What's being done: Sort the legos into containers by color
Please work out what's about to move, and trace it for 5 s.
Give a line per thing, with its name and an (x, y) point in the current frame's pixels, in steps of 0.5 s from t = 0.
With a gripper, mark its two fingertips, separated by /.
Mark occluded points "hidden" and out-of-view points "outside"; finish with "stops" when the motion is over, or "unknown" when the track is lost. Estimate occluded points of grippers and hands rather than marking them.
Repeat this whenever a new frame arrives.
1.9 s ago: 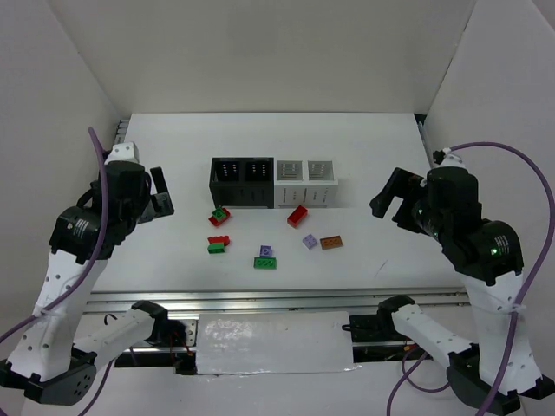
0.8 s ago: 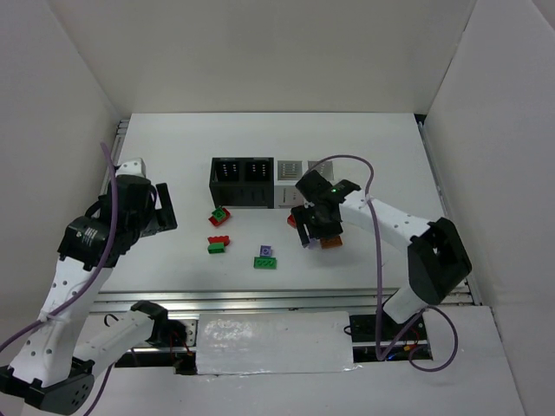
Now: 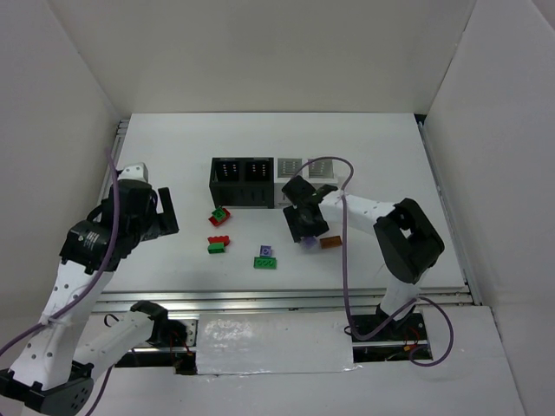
light purple square brick: (310, 241) (303, 230) (301, 175) (320, 167) (322, 171) hidden hidden hidden hidden hidden hidden
small purple brick: (265, 251) (265, 251) (265, 251) (265, 251) (265, 251) (265, 251) hidden (265, 251) (264, 251) (268, 228) (312, 171)
robot's left gripper: (136, 226)/(172, 219) (135, 227)/(171, 219) (135, 227)/(171, 220) (132, 231)/(168, 223) (135, 231)/(171, 223) (135, 231)/(171, 224) (141, 230)/(176, 222) (145, 231)/(179, 225) (148, 229)/(183, 224) stops
robot's right gripper: (299, 240)/(317, 234) (300, 244)/(310, 241) (298, 163)/(309, 162) (318, 164)/(329, 164) (317, 164)/(331, 164) (286, 181)/(316, 180) (250, 254)/(279, 251) (253, 251)/(277, 250) (260, 249)/(274, 248) (256, 224)/(267, 224) (322, 145)/(333, 149)

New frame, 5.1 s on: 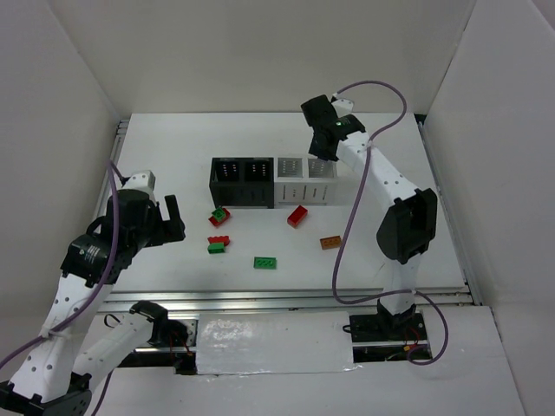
small purple brick: (322, 159) (320, 173) (320, 175) (320, 175) (320, 175) hidden (320, 175) (320, 175) (320, 175) hidden hidden
long green brick: (265, 263) (265, 263) (265, 263) (264, 262) (262, 253) (265, 197) (288, 172) (289, 174) (289, 175) hidden hidden
robot's left gripper: (149, 229)/(183, 224) (150, 229)/(184, 224) (144, 226)/(179, 220) (146, 226)/(181, 220) (148, 227)/(182, 221) (149, 227)/(183, 222) (146, 227)/(181, 221) (156, 228)/(190, 223) (185, 240)/(214, 232) (199, 247)/(224, 241) (207, 248)/(224, 244)
robot's right gripper: (321, 151)/(331, 155) (311, 156)/(338, 162) (257, 242)/(289, 239) (251, 264)/(280, 259) (253, 262)/(274, 259) (260, 176)/(282, 177) (280, 164)/(301, 164) (276, 156)/(306, 155) (281, 184)/(313, 183) (287, 212)/(318, 210) (287, 214)/(318, 212)

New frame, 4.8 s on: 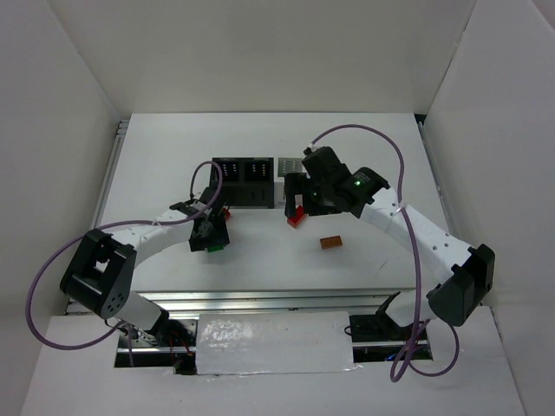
long red studded brick: hidden (228, 229) (241, 227) (254, 228) (254, 227) (264, 202) (260, 183) (256, 177) hidden hidden hidden
short green brick: (215, 247) hidden hidden hidden hidden (244, 233) (234, 229) (225, 225) hidden hidden hidden
robot's left gripper: (203, 248)/(224, 243) (208, 248)/(225, 245) (231, 228)/(247, 233) (241, 228)/(255, 239) (240, 231)/(253, 242) (237, 226)/(250, 237) (228, 230)/(243, 240) (215, 221)/(232, 229) (244, 195)/(262, 201) (286, 165)/(303, 169) (279, 167)/(296, 171)
robot's right gripper: (286, 212)/(317, 210) (286, 214)/(317, 212) (273, 205)/(300, 208) (245, 226)/(269, 227) (250, 230)/(259, 231) (263, 203)/(272, 206) (248, 164)/(258, 165) (248, 171)/(268, 173) (313, 137)/(339, 148) (352, 199)/(379, 212) (348, 207)/(374, 219)

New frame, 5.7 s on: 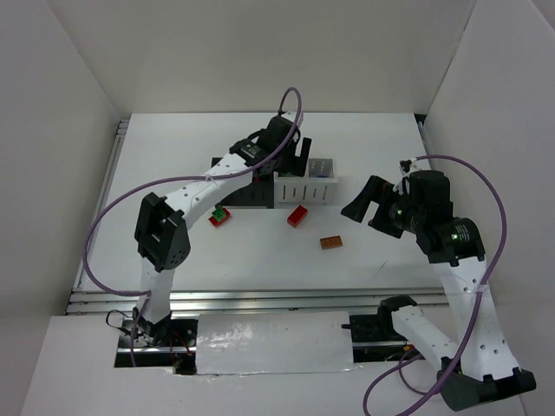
smooth red brick: (297, 216) (297, 216) hidden hidden hidden hidden (300, 217) (309, 218) (318, 219) (315, 215) (289, 188)
flat orange brick: (298, 219) hidden hidden hidden hidden hidden hidden hidden (322, 227) (319, 227) (317, 222)
robot's left gripper: (274, 161)/(302, 168) (282, 205)/(305, 218) (290, 216)/(308, 229) (286, 211)/(304, 223) (289, 208)/(305, 218) (287, 211)/(301, 220) (288, 218)/(298, 224) (316, 208)/(323, 217) (313, 226)/(316, 234) (312, 225)/(315, 233) (289, 201)/(296, 206)
robot's right gripper: (343, 209)/(369, 220) (348, 200)/(374, 212) (350, 203)/(375, 215) (350, 204)/(375, 216) (347, 202)/(372, 214) (346, 200)/(370, 213) (347, 198)/(371, 211) (325, 213)/(340, 215) (324, 219)/(325, 209) (325, 223)/(324, 218) (322, 222)/(322, 216)

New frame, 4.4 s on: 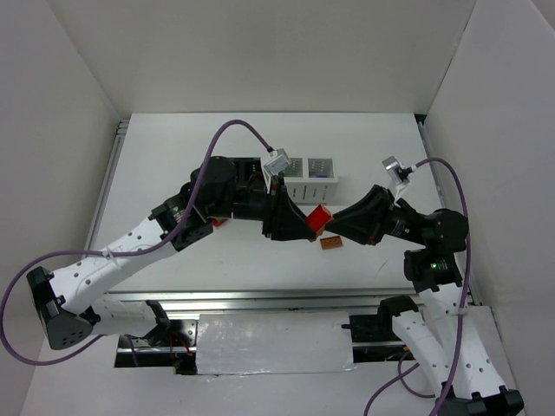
smooth red brick: (317, 218) (295, 193) (261, 164) (262, 162) (260, 174) (259, 179) stops
flat orange brick: (320, 227) (317, 224) (320, 211) (321, 211) (314, 199) (273, 176) (232, 158) (224, 165) hidden hidden hidden
robot's left gripper: (313, 226)/(316, 234) (294, 205)/(299, 211) (254, 176)/(265, 175) (253, 171)/(265, 170) (244, 169)/(271, 168) (154, 161)/(184, 142) (129, 225)/(161, 206) (125, 229)/(159, 212) (129, 226)/(163, 212) (137, 224)/(171, 213) (142, 216)/(176, 207)
robot's right gripper: (325, 221)/(324, 218) (322, 224)/(322, 217) (324, 209)/(327, 205) (325, 212)/(328, 208) (323, 207)/(326, 204) (275, 174)/(281, 174) (229, 150)/(237, 150) (227, 155)/(236, 155) (223, 155)/(249, 156) (323, 201)/(347, 221) (323, 223)/(340, 246)

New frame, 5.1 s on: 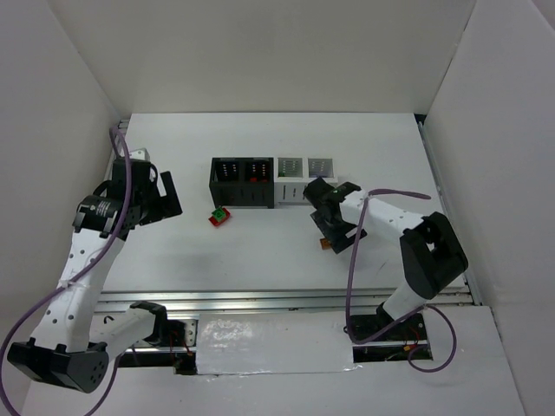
flat orange brick: (330, 243) (332, 242) hidden (234, 171) (229, 174) hidden hidden hidden hidden hidden hidden
robot's left gripper: (143, 216)/(177, 207) (146, 217)/(180, 209) (144, 217)/(178, 207) (141, 221)/(175, 210) (141, 227)/(175, 217) (161, 230)/(192, 222) (192, 232)/(221, 228) (200, 212)/(227, 217) (206, 210)/(229, 216) (211, 215)/(224, 218) (211, 219)/(222, 222)
robot's right gripper: (323, 226)/(337, 249) (327, 243)/(331, 250) (243, 189)/(254, 193) (229, 174)/(240, 176) (220, 175)/(236, 176) (222, 163)/(251, 166) (279, 186)/(308, 184) (293, 212)/(320, 206) (297, 220)/(323, 212) stops

